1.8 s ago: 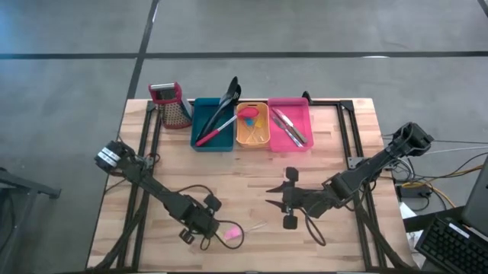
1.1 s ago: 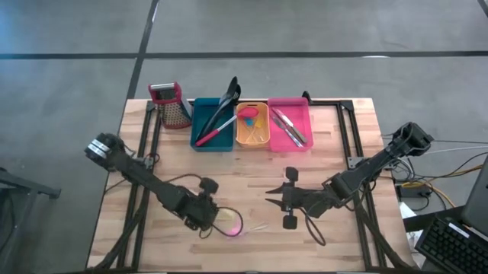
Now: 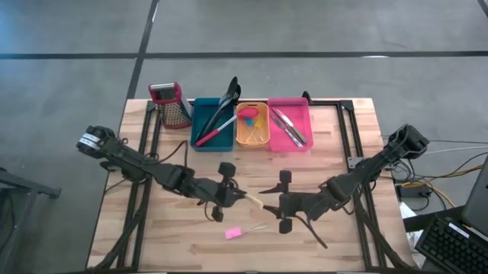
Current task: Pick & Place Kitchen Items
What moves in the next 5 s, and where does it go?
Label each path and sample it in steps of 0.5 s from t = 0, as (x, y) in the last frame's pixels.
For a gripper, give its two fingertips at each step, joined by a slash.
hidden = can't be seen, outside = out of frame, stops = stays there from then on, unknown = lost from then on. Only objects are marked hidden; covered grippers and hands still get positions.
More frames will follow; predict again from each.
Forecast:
knife with cream handle: (248, 196) (246, 187) (244, 182) (244, 182) (244, 182) (249, 181) (269, 160) (292, 133) (296, 126) (292, 124) (288, 126)
robot's left gripper: (246, 193)/(246, 195) (240, 183)/(239, 185) (242, 180)/(242, 182) (242, 181)/(242, 182) (242, 181)/(242, 182) (242, 176)/(240, 185) (226, 155)/(227, 166) stops
robot's right gripper: (259, 205)/(259, 194) (259, 197)/(260, 185) (255, 196)/(256, 182) (252, 190)/(254, 180) (255, 187)/(256, 183) (257, 186)/(258, 182) (285, 158)/(287, 155) (306, 137)/(309, 135) (304, 132)/(306, 130) (297, 131)/(299, 129) (294, 133)/(296, 132)

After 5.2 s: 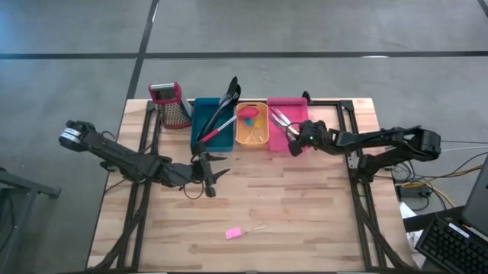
pink silicone brush with clear handle: (244, 231) (244, 231) (244, 231) (244, 231) (244, 231) (244, 231) (246, 230) (248, 230) (249, 222) (248, 203) (247, 185)
robot's left gripper: (227, 158)/(229, 168) (228, 160)/(230, 170) (229, 165)/(230, 175) (226, 183)/(226, 193) (227, 212)/(224, 222) (234, 229)/(232, 239) (236, 228)/(234, 237) (235, 223)/(234, 231) (235, 223)/(235, 223) (235, 199)/(235, 199) (235, 186)/(235, 186)
robot's right gripper: (294, 135)/(296, 134) (293, 137)/(297, 134) (291, 136)/(299, 130) (290, 134)/(295, 128) (286, 154)/(287, 148) (284, 160)/(285, 157) (284, 161)/(285, 159) (284, 162)/(285, 158) (284, 162)/(285, 159) (284, 165)/(285, 163) (277, 172)/(277, 168)

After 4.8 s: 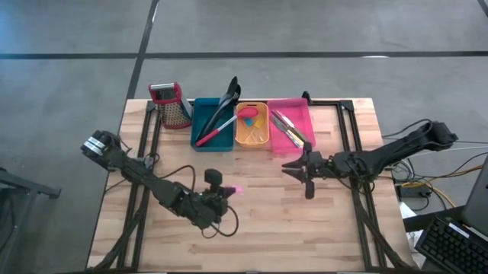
pink silicone brush with clear handle: (247, 191) (246, 177) (246, 163) (247, 151) (254, 143) (257, 136) (257, 132) stops
robot's left gripper: (235, 189)/(235, 190) (236, 176)/(236, 176) (238, 161)/(238, 161) (236, 142)/(236, 142) (245, 132)/(245, 132) (252, 129)/(252, 129) (246, 124)/(246, 124) (245, 122)/(244, 124) (247, 118)/(245, 123) (249, 118)/(246, 124) (219, 158)/(219, 159)
robot's right gripper: (282, 170)/(282, 167) (268, 181)/(268, 175) (265, 180)/(265, 173) (267, 171)/(268, 168) (275, 159)/(276, 155) (286, 140)/(289, 134) (287, 136)/(292, 128) (287, 136)/(292, 129) (288, 135)/(291, 130) (287, 136)/(289, 133) (277, 171)/(277, 171)

